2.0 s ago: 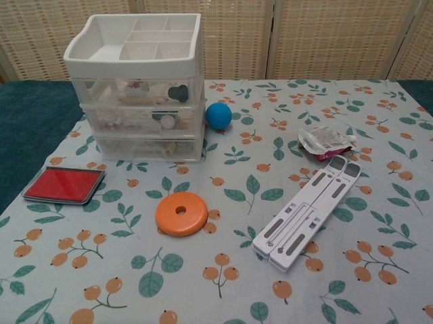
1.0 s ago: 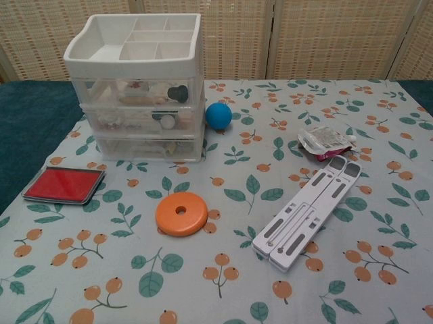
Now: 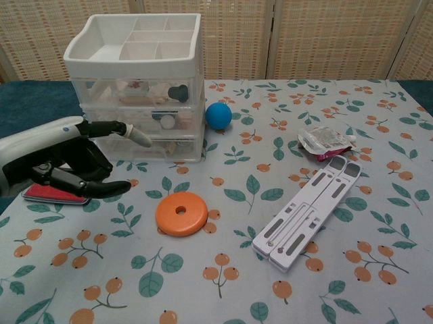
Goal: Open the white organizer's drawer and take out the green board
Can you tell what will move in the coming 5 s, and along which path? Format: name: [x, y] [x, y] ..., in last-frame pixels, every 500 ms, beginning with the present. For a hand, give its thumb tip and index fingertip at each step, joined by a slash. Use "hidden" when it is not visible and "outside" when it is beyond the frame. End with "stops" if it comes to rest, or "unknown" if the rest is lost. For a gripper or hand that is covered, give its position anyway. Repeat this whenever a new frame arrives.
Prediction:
five-fingered robot hand: [129, 186]/[150, 144] [179, 181]/[182, 143] [173, 151]/[168, 136] [168, 143]/[161, 136] [165, 136]/[156, 132] [158, 132]/[149, 129] [160, 126]/[149, 129] [162, 124]/[150, 127] [162, 121]/[150, 126] [161, 122]/[150, 127] [160, 126]/[149, 130]

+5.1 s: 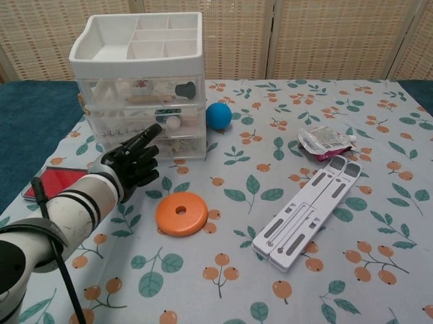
green circuit board: [168, 115] [168, 116] [168, 116] [168, 116] [168, 116] [168, 116] [168, 117] [168, 120] [166, 129] [167, 136] [167, 140]
clear plastic drawer: [147, 112] [147, 116] [147, 116] [147, 116] [147, 116] [147, 116] [147, 118] [146, 123] [143, 135] [141, 142] [140, 148]
small white ball: [173, 123] [173, 128] [173, 128] [173, 128] [173, 128] [173, 128] [174, 129] [176, 135] [184, 148] [189, 155] [188, 161]
five-fingered robot hand: [160, 127]/[149, 131] [154, 135]/[146, 136] [147, 131]/[154, 133] [133, 140]/[147, 115] [133, 139]/[142, 109] [136, 145]/[145, 115] [139, 148]/[147, 122] [140, 148]/[146, 132] [135, 152]/[139, 142] [135, 161]/[141, 151] [132, 167]/[137, 156]

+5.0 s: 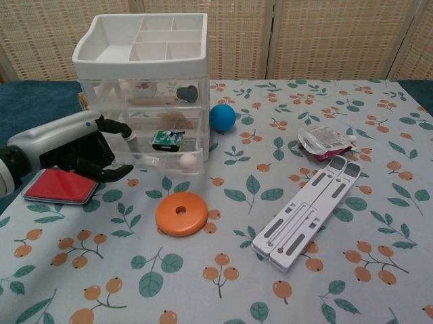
small white ball: [188, 161] [187, 165] [175, 166] [168, 166] stops
five-fingered robot hand: [132, 167]/[137, 156] [129, 171]/[137, 159] [121, 162]/[139, 138] [124, 128]/[142, 108] [139, 131]/[154, 112] [152, 144]/[166, 122] [156, 149]/[168, 128] [163, 151]/[172, 130] [165, 151]/[172, 130] [169, 153]/[173, 133] [172, 153]/[174, 134]

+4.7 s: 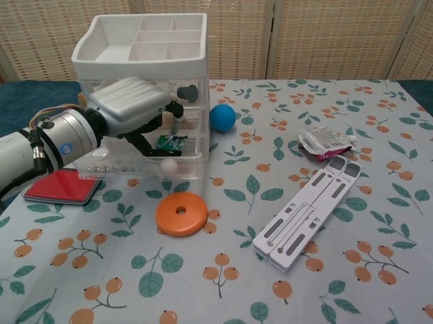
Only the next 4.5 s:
green circuit board: [170, 144] [170, 144] [170, 144] [164, 134] [142, 125] [122, 153] [111, 199] [105, 226] [105, 232] [105, 232]
small white ball: [168, 166] [170, 166] [183, 166] [186, 166] stops
five-fingered robot hand: [170, 153]/[174, 134] [174, 153]/[174, 135] [182, 153]/[170, 136] [177, 142]/[162, 126] [156, 134]/[140, 117] [136, 163]/[121, 142] [124, 210]/[111, 188] [109, 228]/[110, 205] [105, 219]/[120, 190] [40, 144]/[40, 121]

